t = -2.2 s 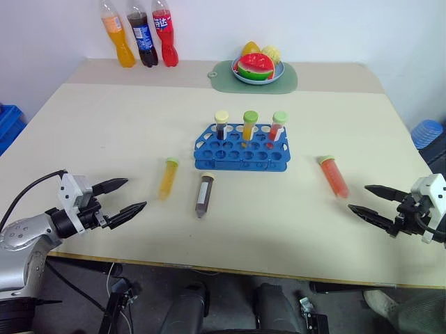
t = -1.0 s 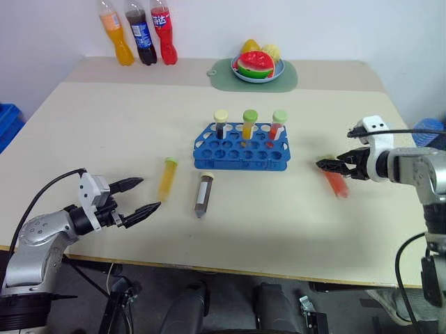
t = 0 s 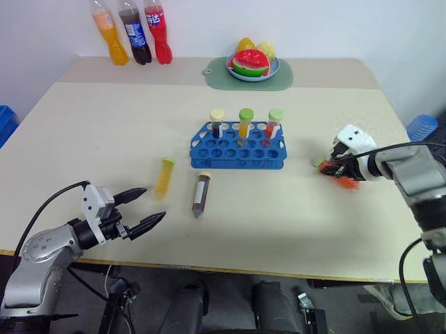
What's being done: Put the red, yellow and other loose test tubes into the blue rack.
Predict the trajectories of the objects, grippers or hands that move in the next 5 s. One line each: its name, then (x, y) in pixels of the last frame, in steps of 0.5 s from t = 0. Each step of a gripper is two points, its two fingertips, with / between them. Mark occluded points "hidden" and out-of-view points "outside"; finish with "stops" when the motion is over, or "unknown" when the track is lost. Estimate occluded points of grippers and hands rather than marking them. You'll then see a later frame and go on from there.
red test tube with green cap: (337, 174) (283, 141) (267, 131) (262, 132) (263, 132) (264, 132) (265, 134) (266, 137) (269, 144) (272, 148) (272, 148)
blue test tube rack: (238, 146) (235, 146) (232, 146) (229, 147) (228, 147) (229, 147) (230, 147) (231, 148) (234, 148) stops
left gripper: (147, 189)/(166, 212) (151, 182)/(169, 205) (154, 181)/(173, 204) (154, 183)/(172, 206) (155, 183)/(174, 204) (158, 183)/(177, 204) (158, 185)/(177, 206) (157, 185)/(177, 207) (158, 183)/(178, 203) (160, 168)/(183, 184) (160, 154)/(186, 161)
right gripper: (330, 163)/(321, 171) (285, 127)/(271, 135) (272, 117)/(256, 123) (272, 119)/(254, 129) (280, 123)/(258, 140) (275, 127)/(254, 143) (268, 129)/(250, 141) (269, 133)/(255, 138) (275, 129)/(257, 141) (291, 126)/(269, 146) (306, 135)/(286, 160)

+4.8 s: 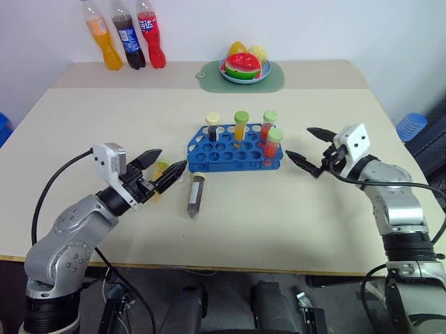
red test tube with green cap: (272, 148) (273, 148) (273, 148) (273, 148) (273, 148) (273, 148) (273, 148) (282, 148) stops
yellow test tube with green cap: (160, 181) (160, 181) (160, 181) (160, 181) (160, 181) (160, 181) (166, 183) (213, 138) (236, 116) (240, 123) (245, 133)
blue test tube rack: (236, 148) (237, 148) (237, 148) (237, 148) (237, 148) (237, 148) (237, 148) (245, 148) stops
left gripper: (162, 150)/(187, 161) (158, 161)/(184, 161) (156, 155)/(176, 160) (151, 143)/(164, 155) (153, 156)/(172, 163) (157, 166)/(178, 170) (165, 175)/(174, 175) (213, 127)/(224, 131) (231, 106)/(242, 109) (238, 113)/(248, 118) (245, 123)/(254, 131)
right gripper: (307, 129)/(285, 151) (305, 145)/(288, 173) (288, 156)/(278, 189) (272, 166)/(268, 202) (272, 167)/(266, 202) (272, 166)/(264, 201) (276, 168)/(266, 201) (284, 161)/(271, 193) (301, 166)/(282, 196) (308, 172)/(285, 199) (314, 182)/(289, 206)

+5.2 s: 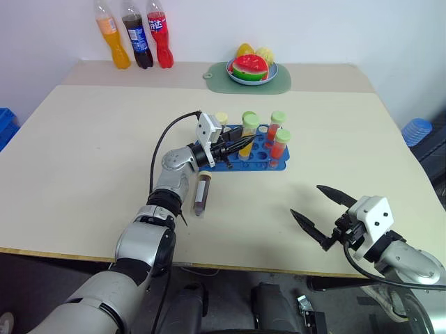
yellow test tube with green cap: (247, 137) (249, 142) (250, 147) (251, 151) stops
dark brown test tube with cream cap: (202, 193) (202, 193) (202, 193) (202, 193) (202, 193) (202, 193) (202, 193) (201, 193) (199, 194) (203, 152) (212, 127)
left gripper: (247, 127)/(256, 136) (244, 123)/(256, 135) (239, 118)/(254, 135) (227, 118)/(242, 133) (204, 141)/(213, 144) (200, 166)/(213, 173) (197, 179)/(216, 184) (196, 184)/(213, 186) (197, 185)/(207, 186) (202, 140)/(213, 143) (209, 115)/(222, 119)
right gripper: (316, 186)/(290, 209) (314, 183)/(288, 207) (311, 181)/(286, 205) (305, 178)/(282, 203) (292, 175)/(273, 202) (293, 181)/(276, 210) (301, 190)/(287, 223) (305, 191)/(292, 227) (302, 190)/(290, 225) (299, 183)/(287, 218) (301, 180)/(289, 214)

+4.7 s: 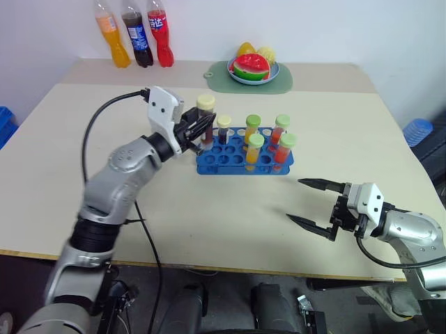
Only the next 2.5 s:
dark brown test tube with cream cap: (206, 122) (216, 129) (225, 136) (223, 148) (222, 153) (222, 153)
left gripper: (204, 110)/(216, 113) (212, 118)/(226, 122) (219, 127)/(235, 130) (216, 139)/(232, 143) (211, 131)/(235, 145) (171, 149)/(196, 164)
right gripper: (298, 180)/(286, 214) (303, 179)/(292, 214) (308, 178)/(298, 214) (312, 180)/(302, 215) (311, 180)/(300, 214) (313, 172)/(296, 199)

